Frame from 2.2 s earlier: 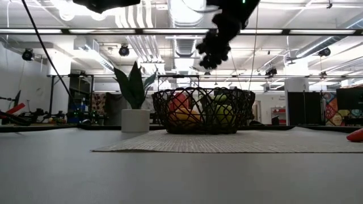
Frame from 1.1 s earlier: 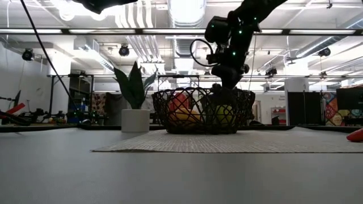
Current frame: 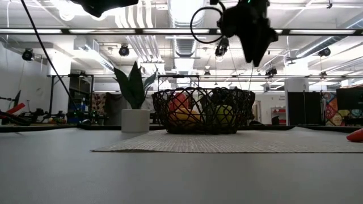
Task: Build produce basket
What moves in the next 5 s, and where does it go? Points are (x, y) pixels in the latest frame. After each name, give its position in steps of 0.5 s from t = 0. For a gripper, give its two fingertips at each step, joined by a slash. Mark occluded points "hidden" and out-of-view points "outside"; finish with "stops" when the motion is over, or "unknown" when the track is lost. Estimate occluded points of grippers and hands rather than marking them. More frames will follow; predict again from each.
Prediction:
toy carrot with green leaves: (358, 135) (358, 135) (358, 135) (361, 136) (360, 137) (358, 127) (337, 91) (268, 31) (209, 2) (201, 2) (200, 2)
robot's left gripper: outside (133, 1)/outside (133, 1)/outside (132, 4)/outside (132, 4)/outside (132, 5)/outside (132, 3)/outside outside outside (176, 2)/outside (189, 10)/outside
robot's right gripper: (244, 65)/(250, 67) (285, 56)/(288, 60) (351, 91)/(352, 88) outside outside (354, 138)/(355, 138) (302, 86)/(302, 86) (256, 33)/(255, 32) (205, 10)/(205, 9) (197, 4)/(197, 4) (195, 5)/(194, 4)

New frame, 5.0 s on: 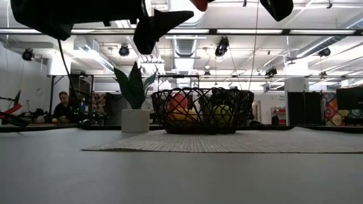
toy carrot with green leaves: (200, 2) (193, 5) (186, 9) (176, 15) (166, 21) (162, 24) (163, 24) (163, 25) (164, 22) (188, 20) (193, 70)
robot's left gripper: (189, 10)/outside (190, 6)/outside (188, 2)/outside (170, 5)/outside (170, 25)/(170, 21) (170, 25)/(170, 21) (170, 27)/(170, 22) (170, 27)/(170, 21) (169, 29)/(169, 17) (150, 11)/(146, 2) (146, 5)/outside
robot's right gripper: (195, 5)/(194, 4) (193, 12)/(190, 9) (197, 20)/(185, 4) (208, 7)/outside (187, 5)/(188, 7) outside/(184, 7) outside/(168, 15) (158, 2)/(161, 7) outside/(162, 5) (183, 5)/(187, 7) (187, 56)/(192, 56)

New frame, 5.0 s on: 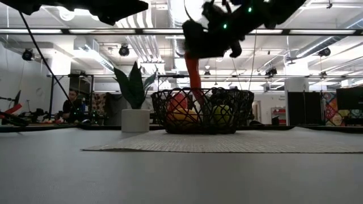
toy carrot with green leaves: (193, 70) (195, 86) (193, 93) stops
round orange fruit: hidden hidden hidden hidden hidden hidden hidden hidden hidden (360, 95) (286, 53)
robot's left gripper: (146, 5)/outside (144, 9)/outside (144, 10)/(140, 1) (143, 11)/outside (154, 4)/outside outside outside outside outside outside outside
robot's right gripper: (187, 56)/(192, 56) (189, 74)/(193, 74) (185, 72)/(197, 73) (192, 47)/(203, 52) outside/(252, 22) outside outside outside outside outside outside/(258, 11)

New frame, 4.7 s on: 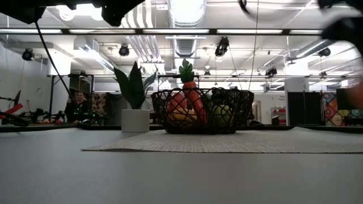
round orange fruit: (360, 95) (236, 25) (215, 42) (218, 81) (214, 97) (210, 99) stops
robot's left gripper: outside outside outside outside outside outside (88, 7)/outside (91, 16)/(79, 3) (90, 26)/(84, 20) (91, 46)/(89, 44) (86, 29)/(84, 28)
robot's right gripper: outside outside (214, 52)/(222, 59) (216, 82)/(226, 86) (213, 81)/(227, 87) (219, 43)/(226, 53) outside/(230, 9) (241, 13)/(230, 18) (268, 14)/(258, 20) (277, 1)/(268, 8) (274, 3)/(269, 10)

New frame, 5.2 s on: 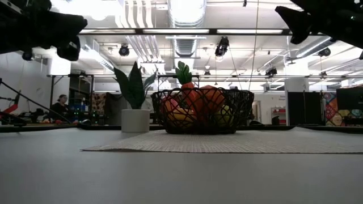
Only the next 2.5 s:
robot's left gripper: (87, 30)/(85, 29) (89, 39)/(87, 38) (90, 49)/(88, 48) (91, 63)/(89, 62) (90, 82)/(88, 81) (85, 107)/(84, 107)
robot's right gripper: (273, 5)/(267, 15) (273, 22)/(265, 37) (289, 56)/(278, 60) (283, 61)/(275, 63) stops

